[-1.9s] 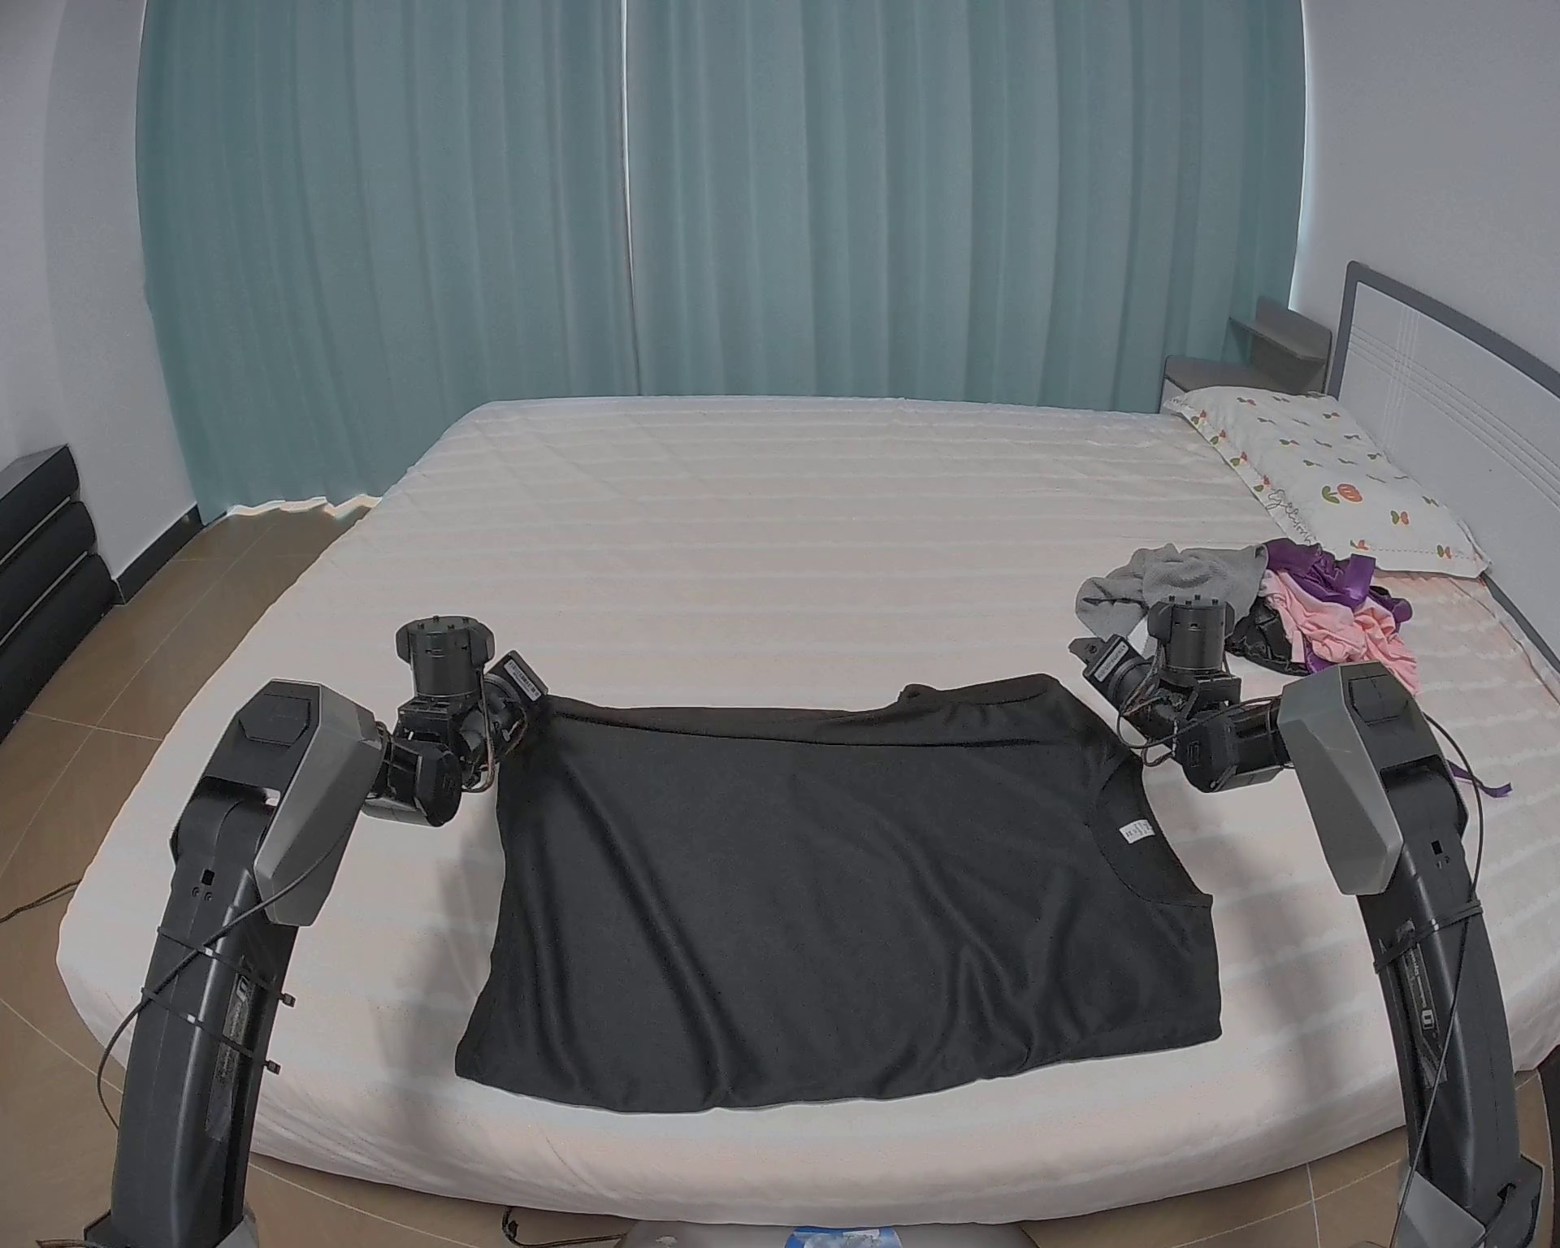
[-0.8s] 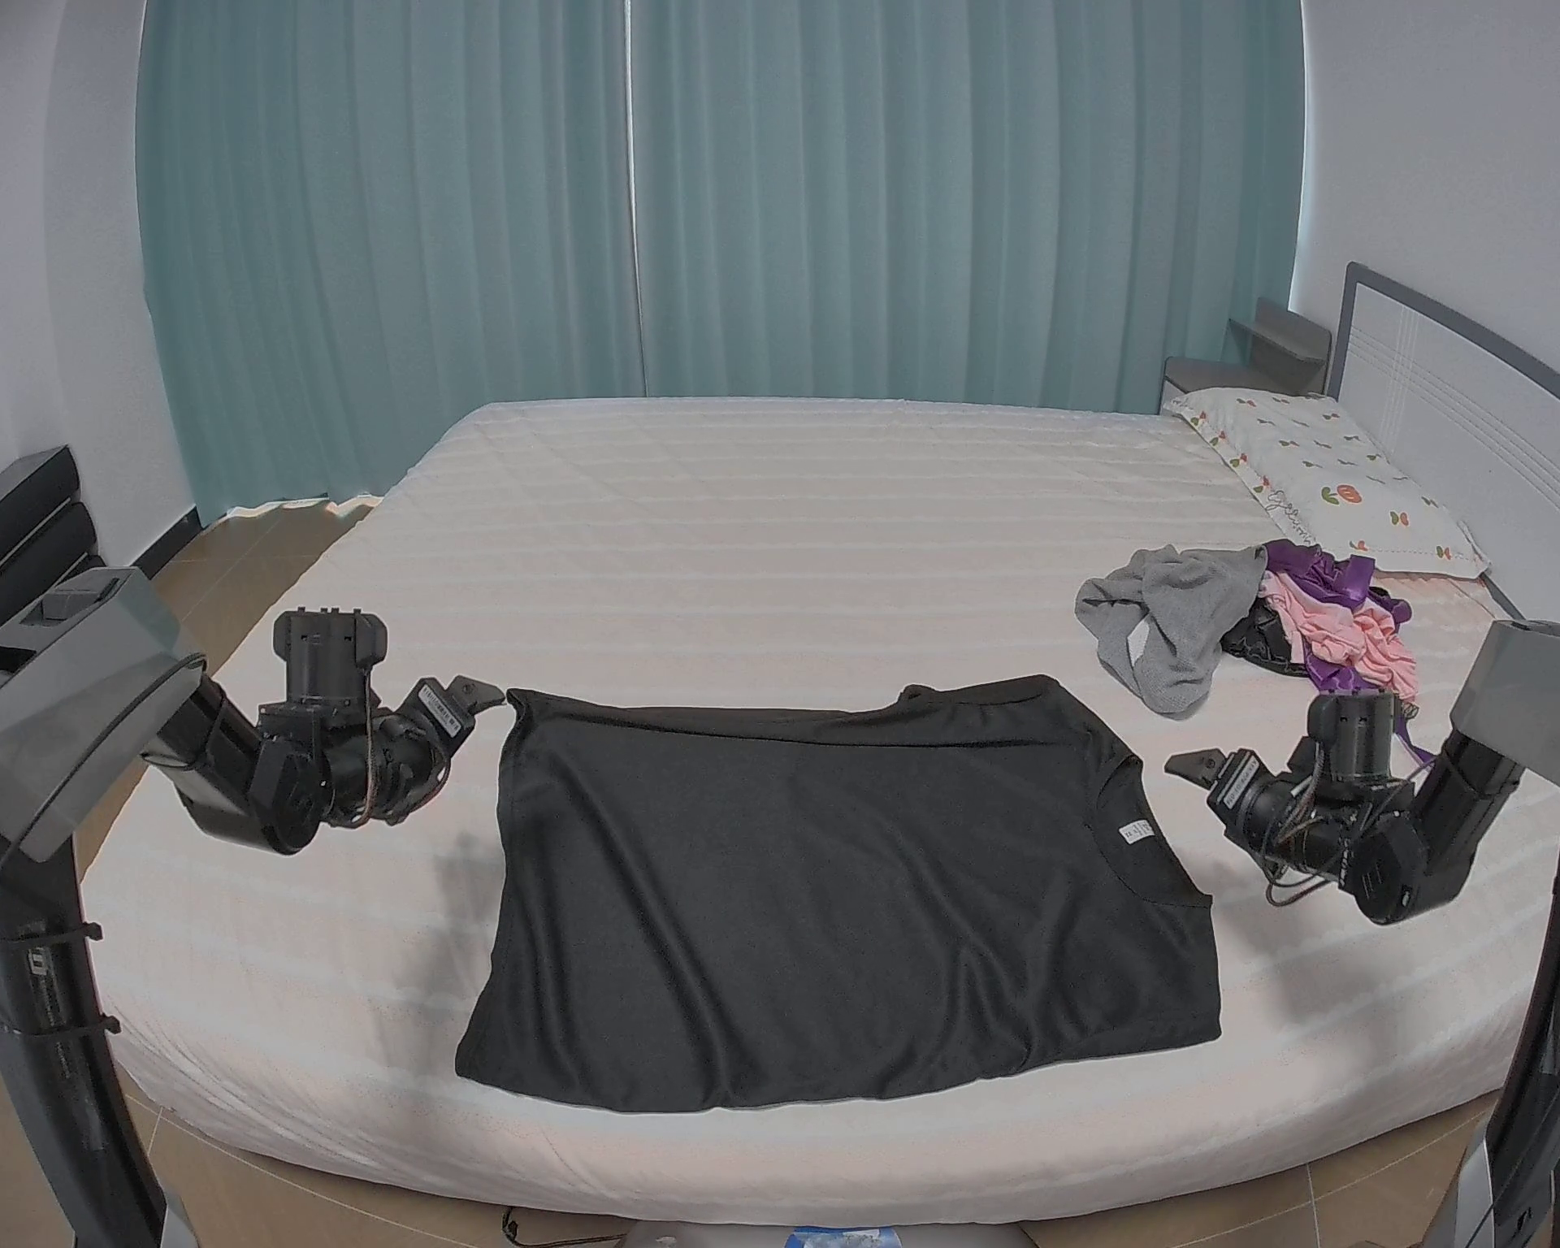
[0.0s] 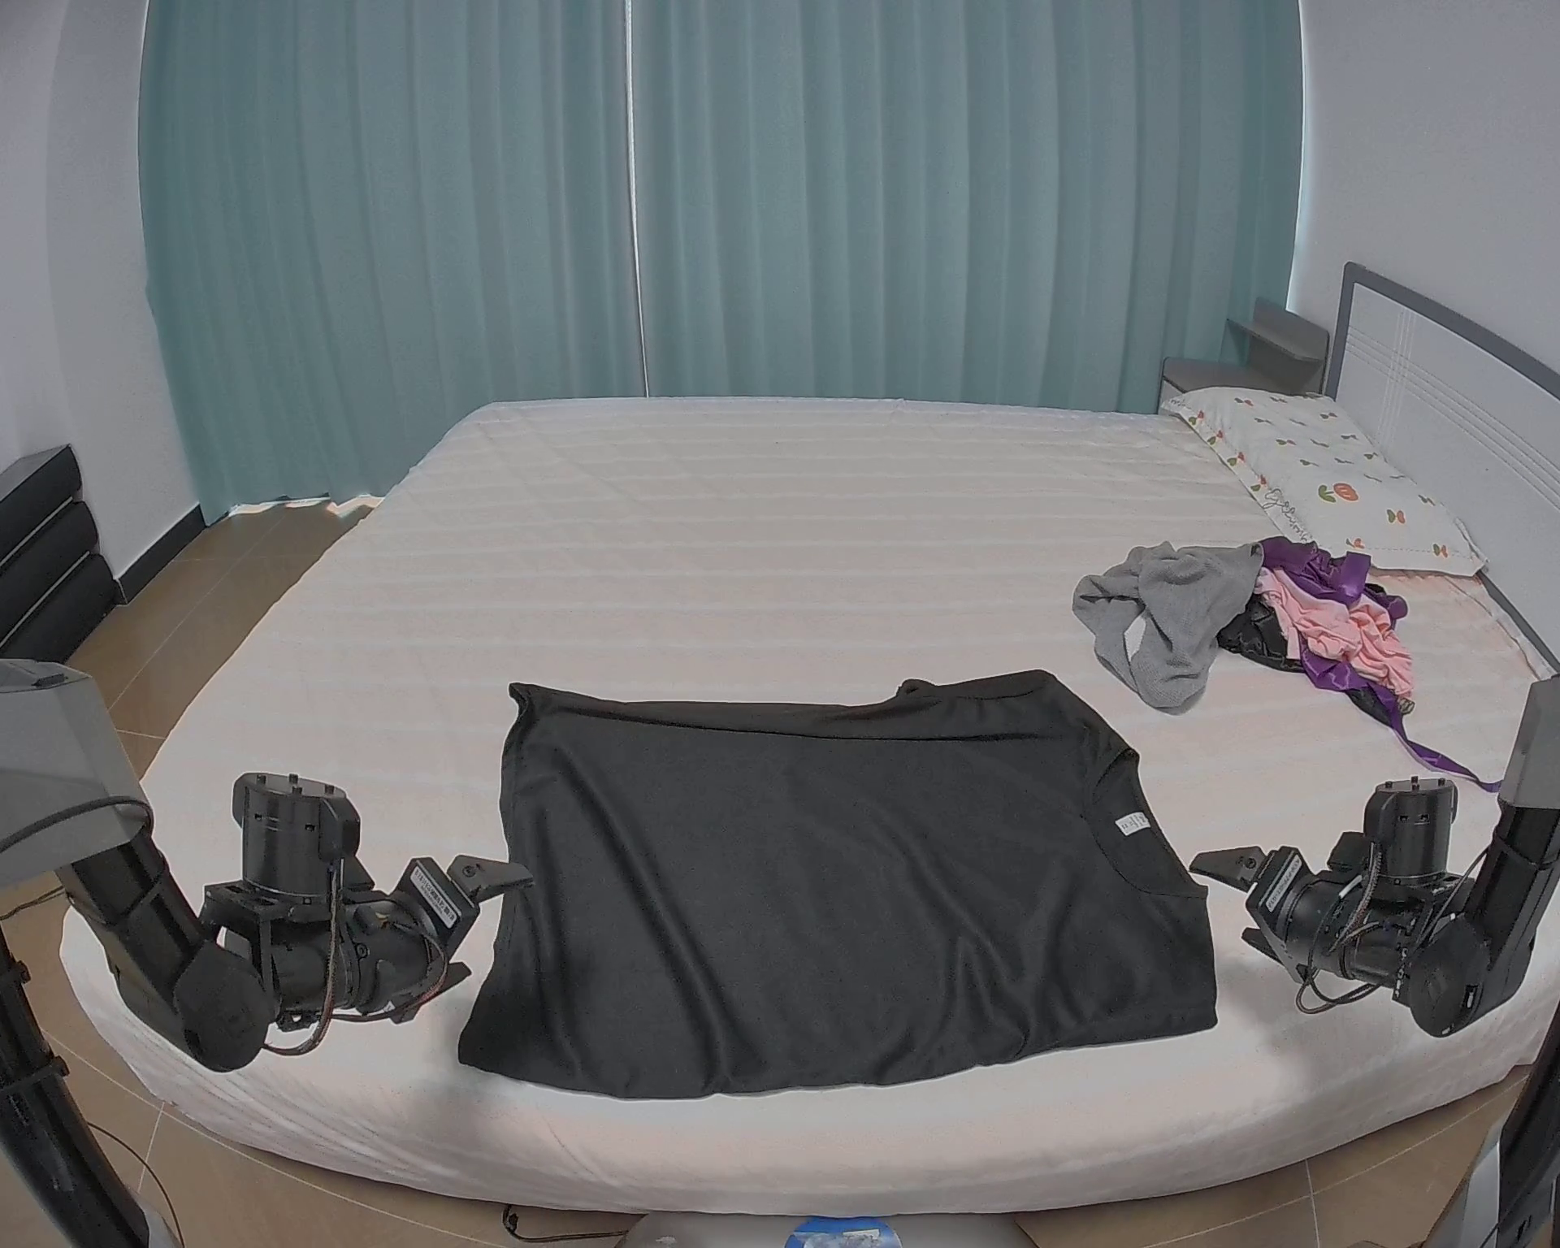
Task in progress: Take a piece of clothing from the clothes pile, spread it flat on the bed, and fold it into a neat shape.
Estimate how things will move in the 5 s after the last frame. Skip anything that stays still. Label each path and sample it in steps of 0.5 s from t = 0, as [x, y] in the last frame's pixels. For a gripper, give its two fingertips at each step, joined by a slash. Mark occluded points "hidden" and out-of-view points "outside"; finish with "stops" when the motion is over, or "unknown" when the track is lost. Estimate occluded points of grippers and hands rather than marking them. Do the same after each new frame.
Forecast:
black T-shirt: [829, 885] [831, 836] [831, 832] [832, 827] [834, 821] [831, 802] [829, 773] stops
robot's left gripper: [466, 969]/[526, 881] [470, 1001]/[538, 924] [487, 992]/[561, 931] [495, 944]/[500, 940] [480, 915]/[484, 910] [474, 881]/[478, 876] [475, 828]/[479, 823] [477, 826]/[480, 821] [479, 840]/[482, 835] [477, 853]/[480, 848] [476, 858]/[479, 853]
robot's right gripper: [1198, 860]/[1247, 929] [1197, 876]/[1244, 945] [1193, 884]/[1241, 951] [1166, 901]/[1219, 962] [1157, 906]/[1186, 935] [1173, 846]/[1176, 850] [1148, 741]/[1151, 744] [1103, 715]/[1106, 719] [1070, 690]/[1125, 752] [1086, 771]/[1139, 837] [1065, 790]/[1119, 853]

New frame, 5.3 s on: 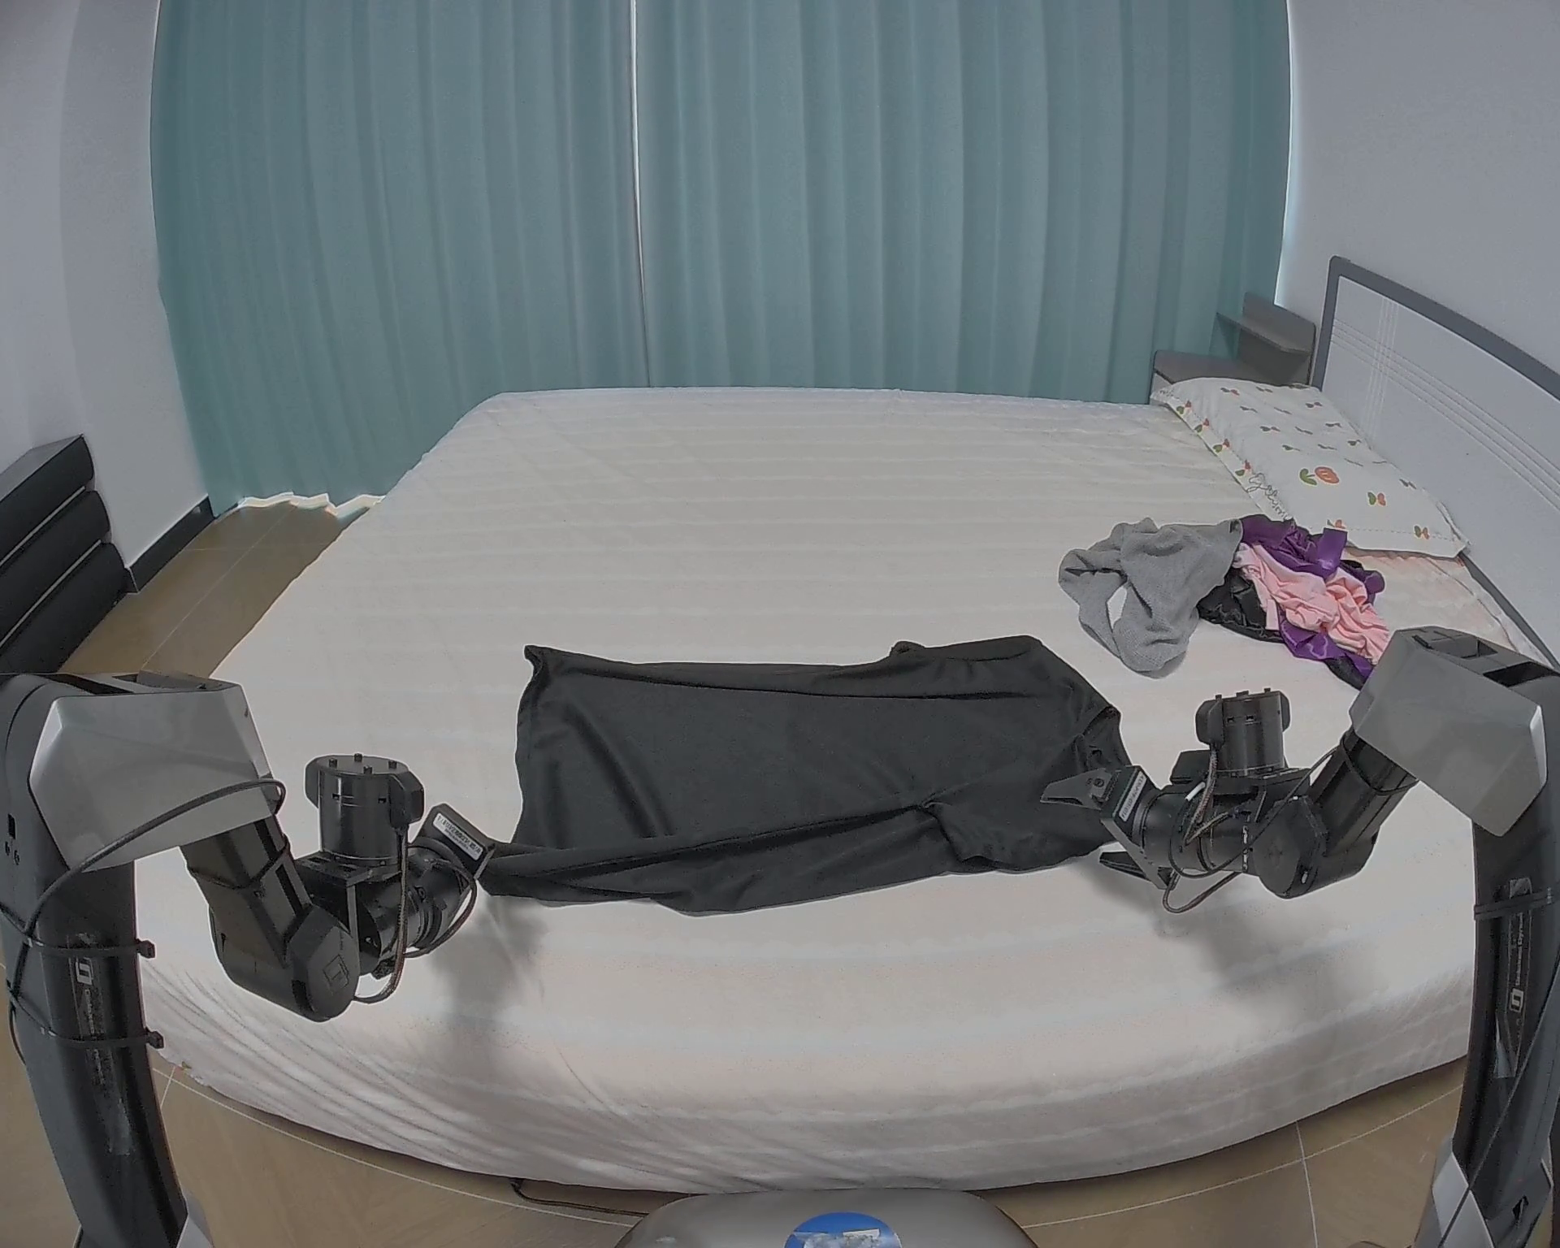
black T-shirt: [821, 770] [821, 773] [825, 780] [840, 808] [848, 843] [846, 853] [846, 853] [846, 853] [856, 867] stops
robot's left gripper: [476, 858]/[479, 853] [475, 859]/[479, 854] [470, 866]/[474, 861] [459, 909]/[463, 904] [457, 970]/[462, 966] [465, 995]/[469, 991] [466, 997]/[471, 994] [467, 998]/[472, 995] [470, 1019]/[476, 1016] [440, 1042]/[520, 991] [427, 1008]/[508, 949]
robot's right gripper: [1050, 791]/[1105, 852] [1077, 836]/[1080, 839] [1123, 855]/[1126, 858] [1201, 934]/[1204, 937] [1220, 1053]/[1224, 1055] [1164, 1037]/[1238, 1067] [1141, 944]/[1210, 979] [1182, 961]/[1186, 962] [1227, 980]/[1231, 982] [1226, 984]/[1230, 985] [1238, 950]/[1241, 952]

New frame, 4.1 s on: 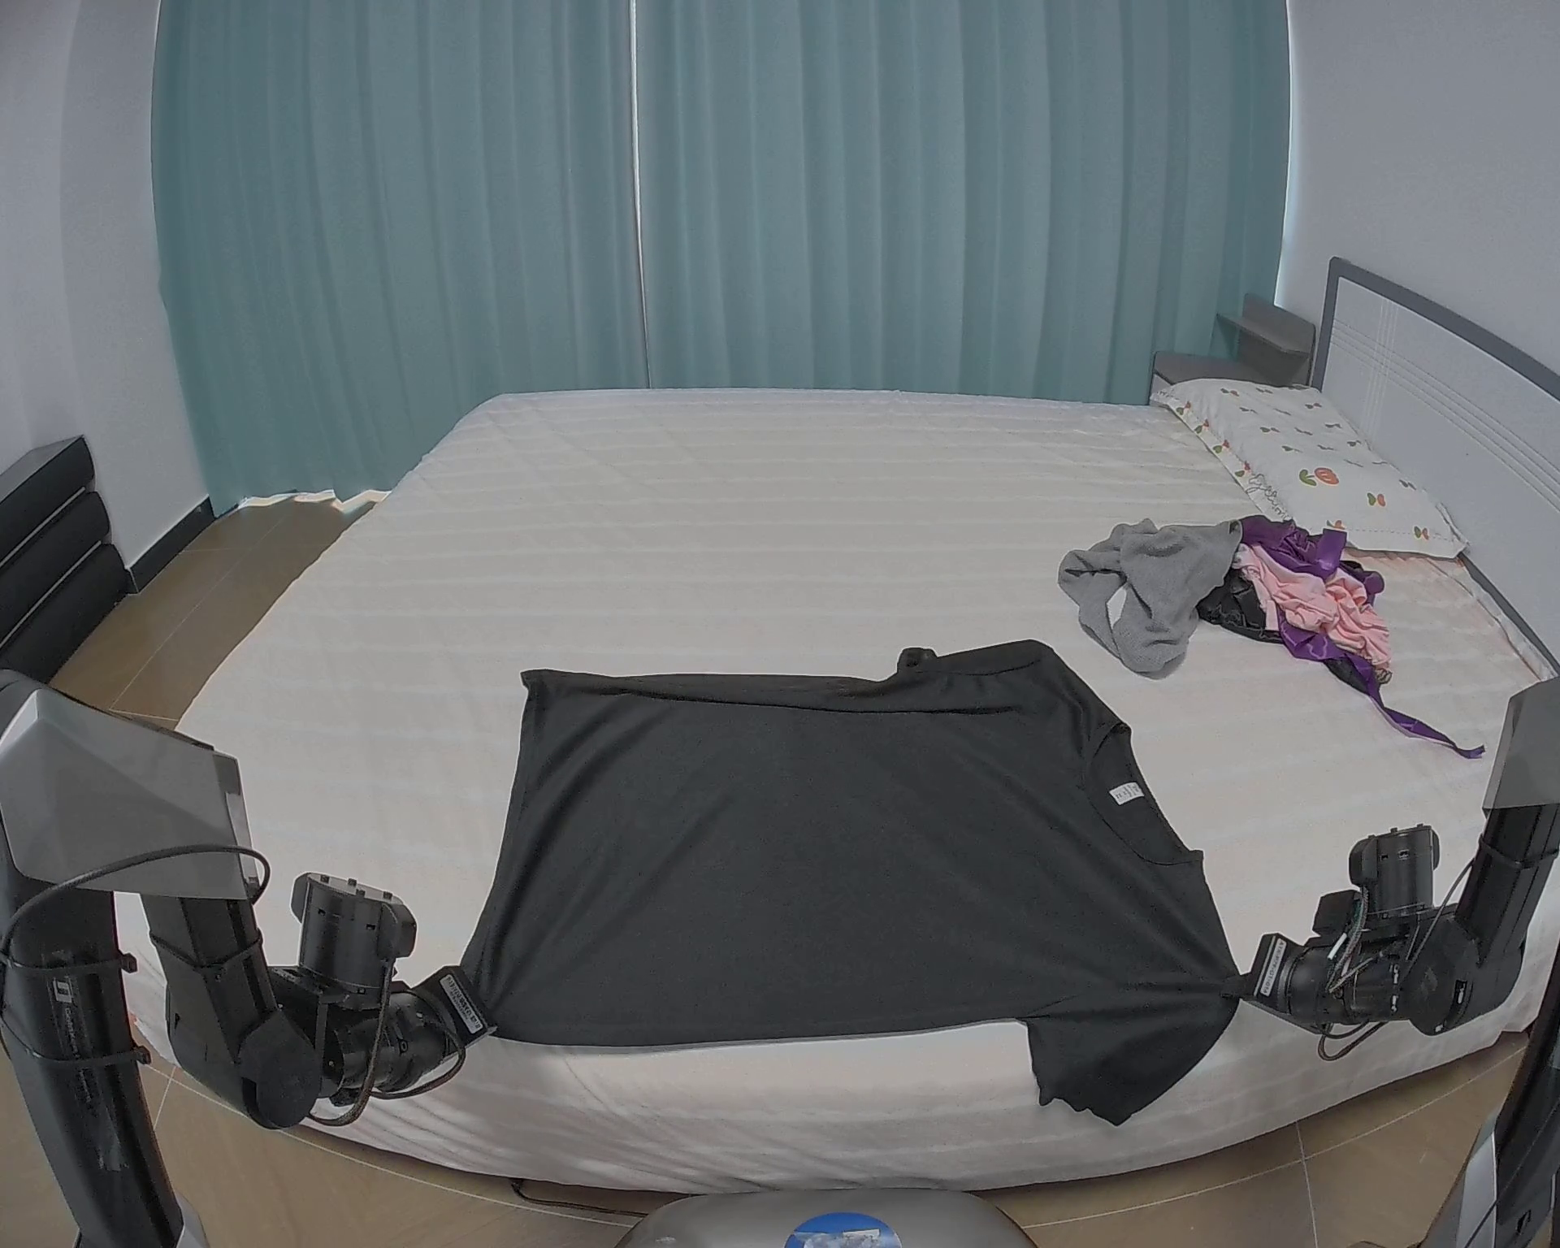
black T-shirt: [858, 870] [857, 870] [856, 870] [856, 870] [856, 870] [856, 876] [857, 900] [858, 934] stops
robot's left gripper: [472, 1021]/[477, 1018] [437, 1039]/[520, 985] [426, 1005]/[507, 946] [426, 1001]/[507, 941] [427, 999]/[507, 939] [427, 998]/[507, 938] [426, 997]/[507, 937] [428, 997]/[509, 937] [429, 994]/[506, 929] [429, 993]/[506, 928] [435, 978]/[508, 909]
robot's right gripper: [1229, 984]/[1233, 986] [1228, 976]/[1232, 978] [1234, 960]/[1237, 962] [1217, 950]/[1253, 974] [1196, 949]/[1260, 992] [1198, 928]/[1259, 975] [1195, 911]/[1253, 960] [1195, 912]/[1252, 961] [1193, 914]/[1251, 962] [1168, 898]/[1229, 946] [1098, 777]/[1160, 846]

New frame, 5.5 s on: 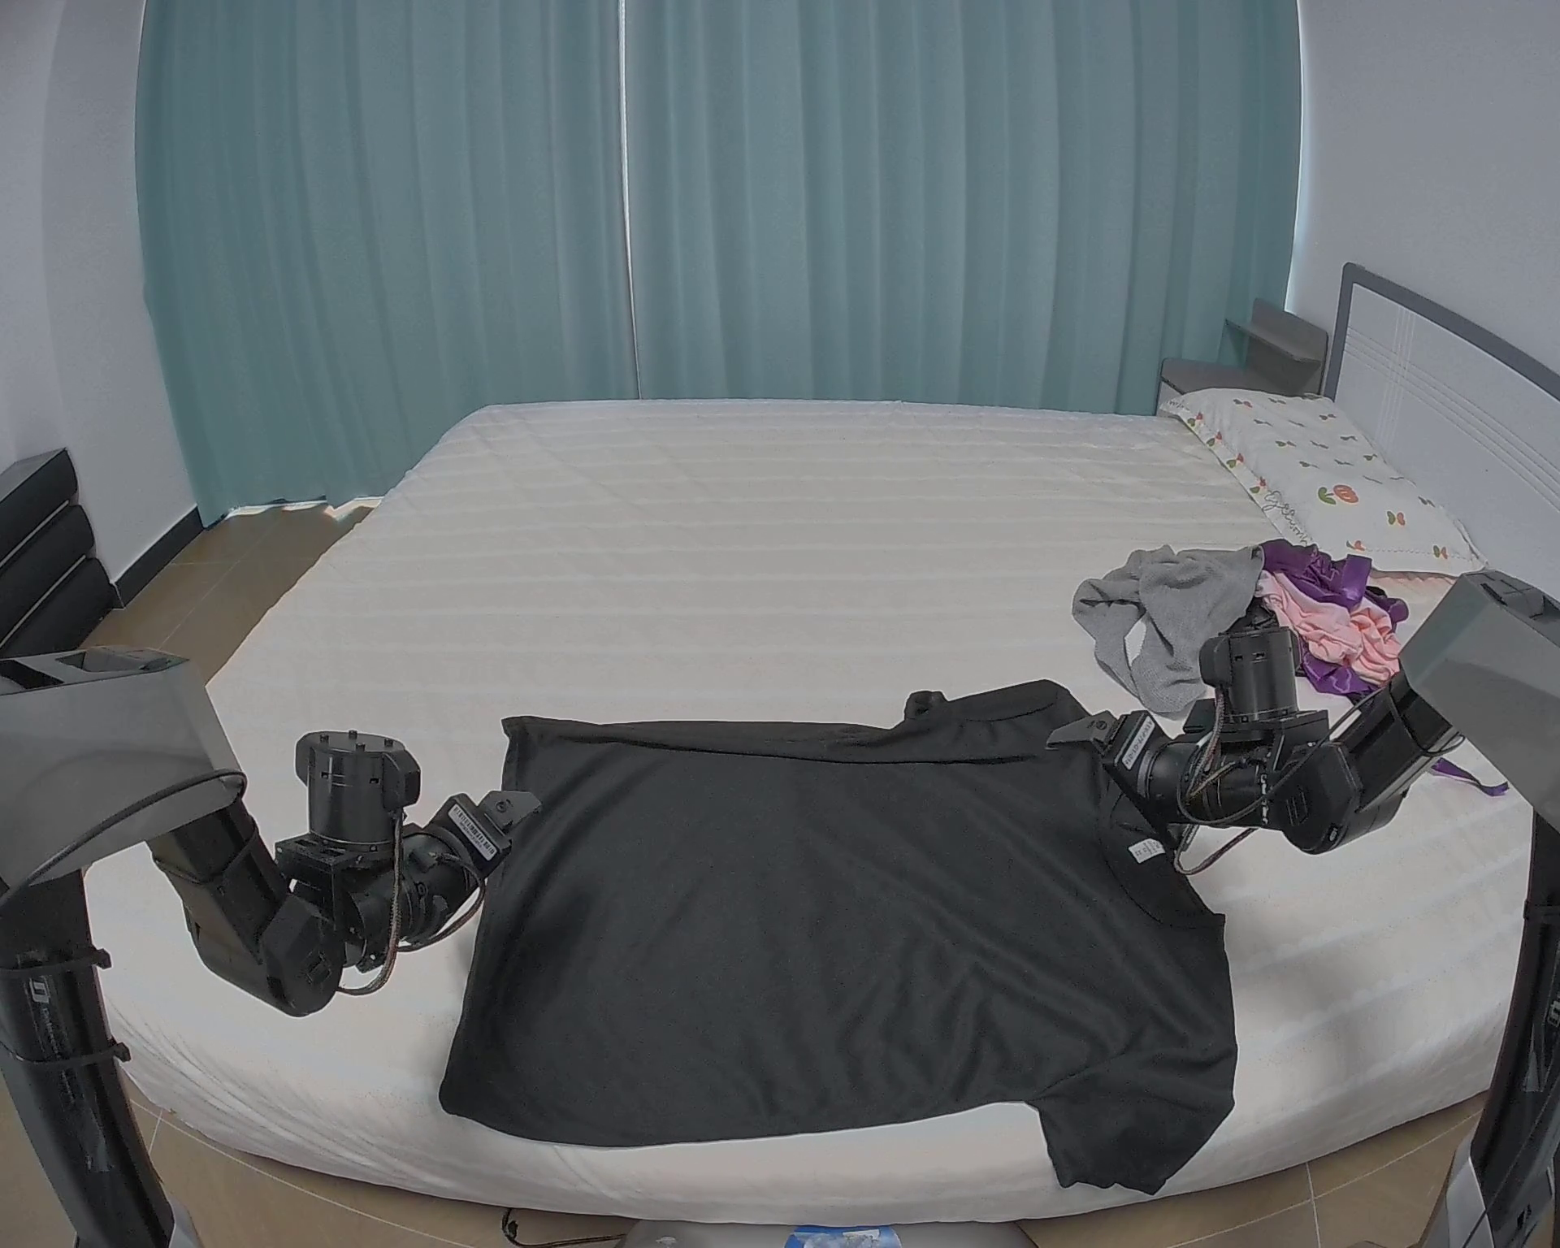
robot's left gripper: [462, 883]/[531, 808] [475, 859]/[542, 785] [468, 790]/[528, 715] [494, 763]/[554, 698] [496, 772]/[554, 710] [522, 749]/[527, 743] [516, 747]/[520, 743] [517, 746]/[520, 743] [516, 740]/[519, 736] [516, 703]/[520, 699] [514, 725]/[535, 704]
robot's right gripper: [1055, 740]/[1118, 813] [1055, 750]/[1118, 821] [1063, 746]/[1125, 818] [1076, 719]/[1135, 789] [1085, 698]/[1143, 758] [1065, 692]/[1126, 743] [1052, 696]/[1111, 744] [1049, 696]/[1112, 740] [1092, 698]/[1096, 701] [1113, 657]/[1116, 659] [1092, 675]/[1124, 699]

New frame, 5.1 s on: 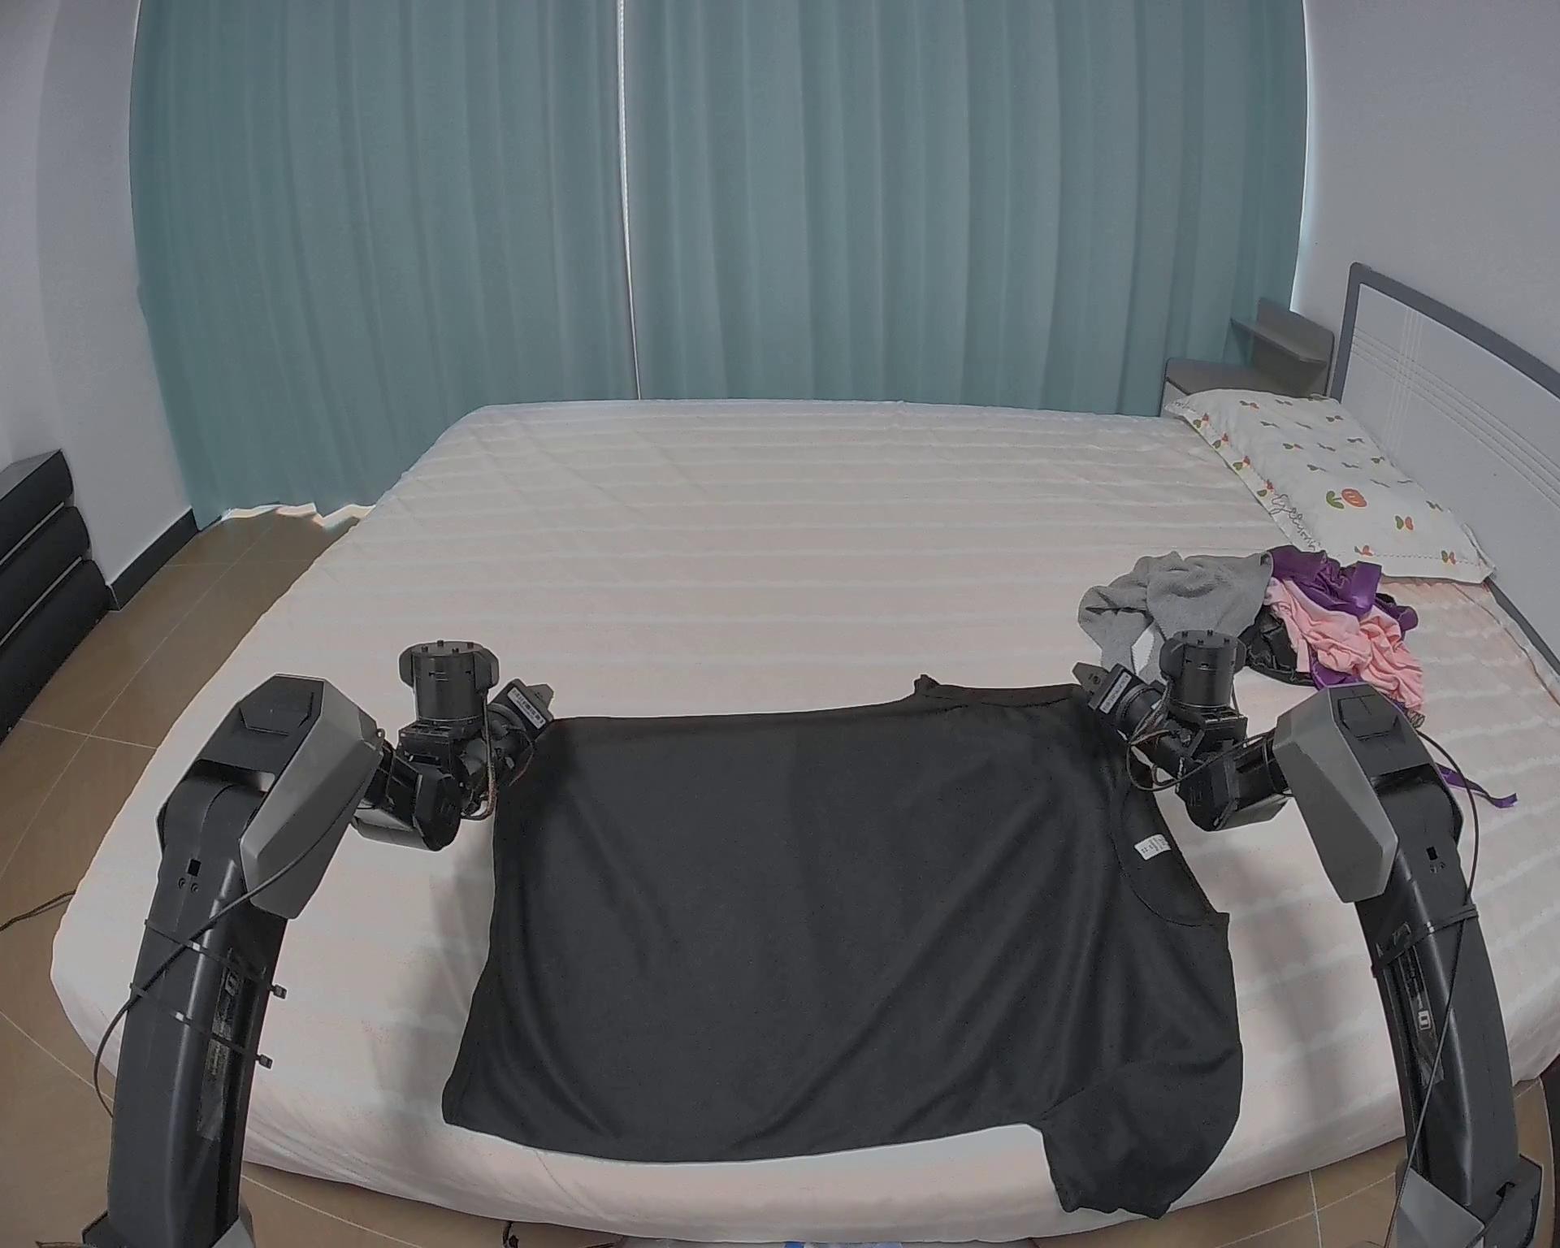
black T-shirt: [865, 936] [865, 936] [863, 922] [861, 905] [860, 875] [826, 875] [807, 885] stops
robot's left gripper: [503, 739]/[545, 696] [459, 763]/[519, 698] [427, 854]/[492, 781] [429, 999]/[496, 922] [437, 1015]/[499, 936] [430, 1016]/[492, 936] [391, 1033]/[460, 973] [393, 1044]/[467, 993] [404, 1034]/[480, 990] [422, 1040]/[426, 1037] [394, 1036]/[399, 1034]
robot's right gripper: [1083, 666]/[1134, 704] [1111, 681]/[1168, 735] [1142, 782]/[1195, 847] [1167, 874]/[1209, 950] [1171, 884]/[1213, 960] [1169, 890]/[1211, 966] [1164, 898]/[1207, 973] [1161, 901]/[1205, 976] [1161, 900]/[1205, 974] [1162, 905]/[1208, 975] [1144, 960]/[1201, 1017]

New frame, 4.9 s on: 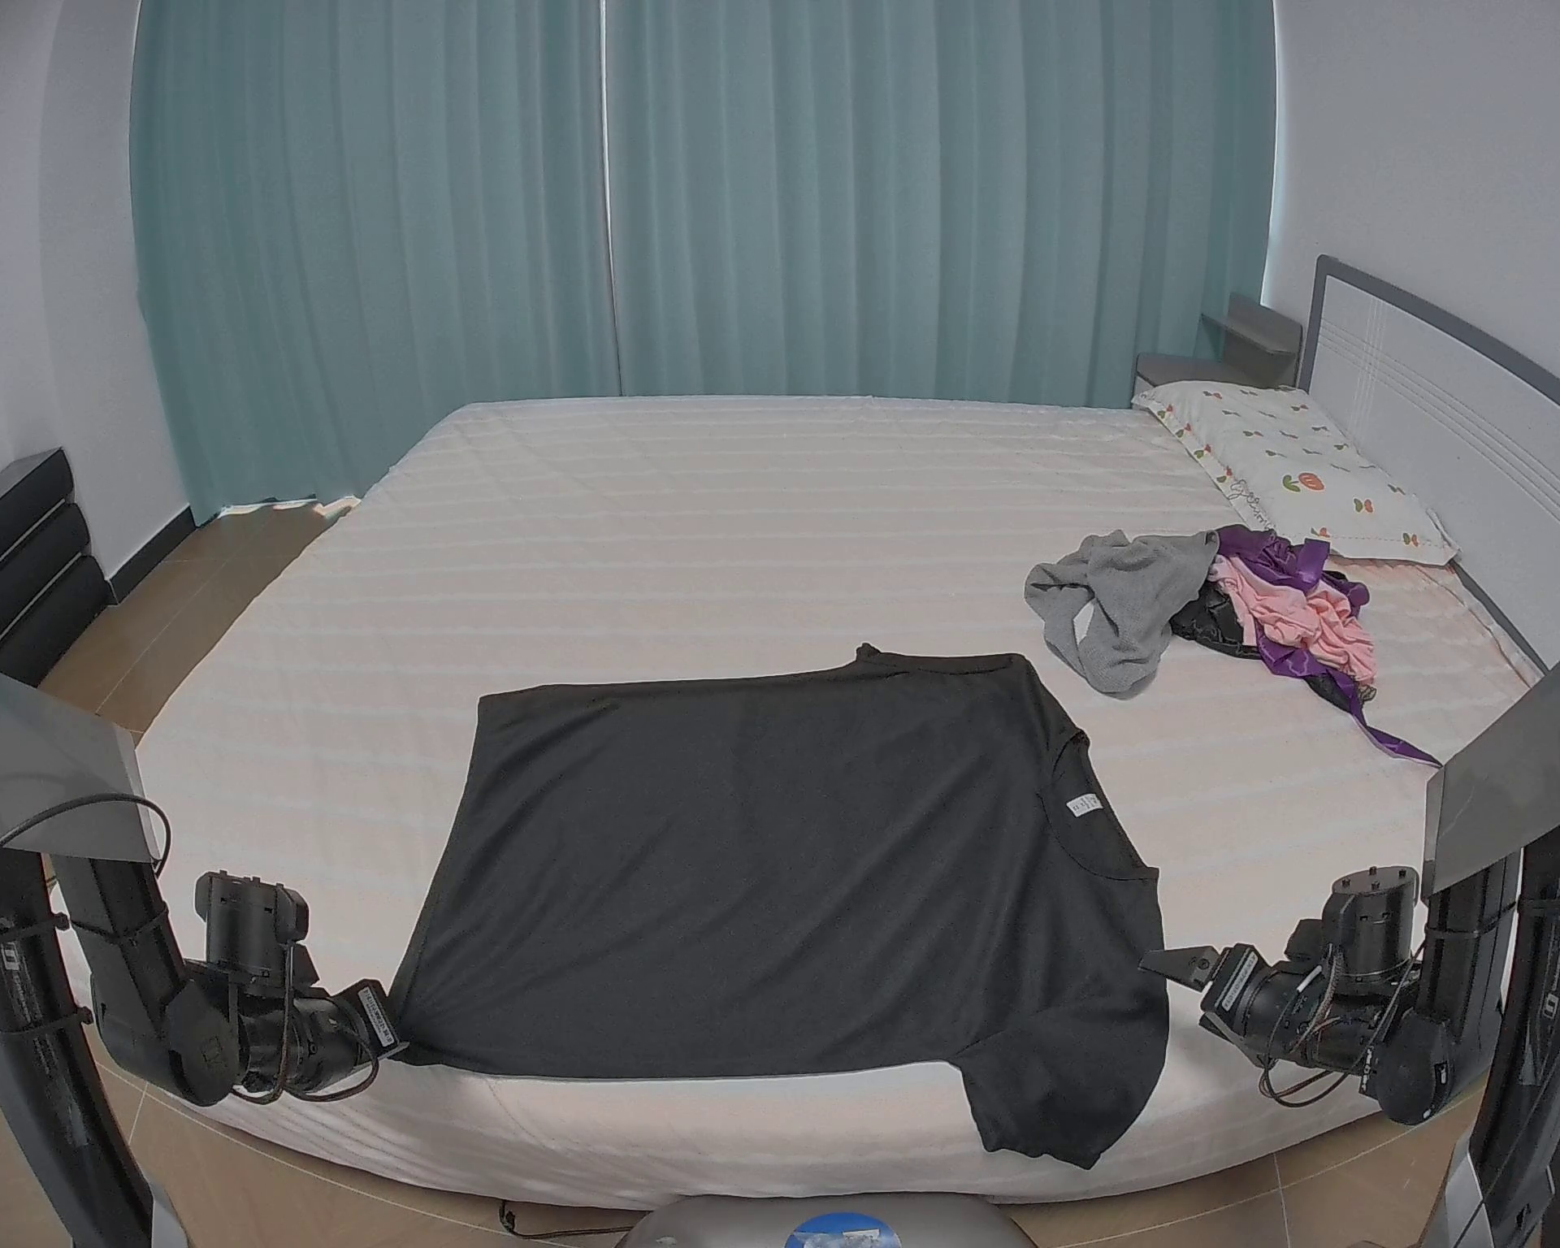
black T-shirt: [799, 885] [797, 882] [794, 880] [793, 877] [792, 875] [792, 875] [792, 875] [795, 878] [799, 882] [804, 897] [812, 914]
robot's right gripper: [1149, 957]/[1205, 1015] [1129, 943]/[1178, 990] [1155, 919]/[1158, 922] [1134, 886]/[1177, 931] [1125, 978]/[1180, 1010] [1103, 1005]/[1161, 1032] [1093, 1009]/[1152, 1035] [1113, 1019]/[1123, 1024] [1148, 1040]/[1152, 1041] [1166, 1080]/[1170, 1081] [1192, 1103]/[1196, 1103]

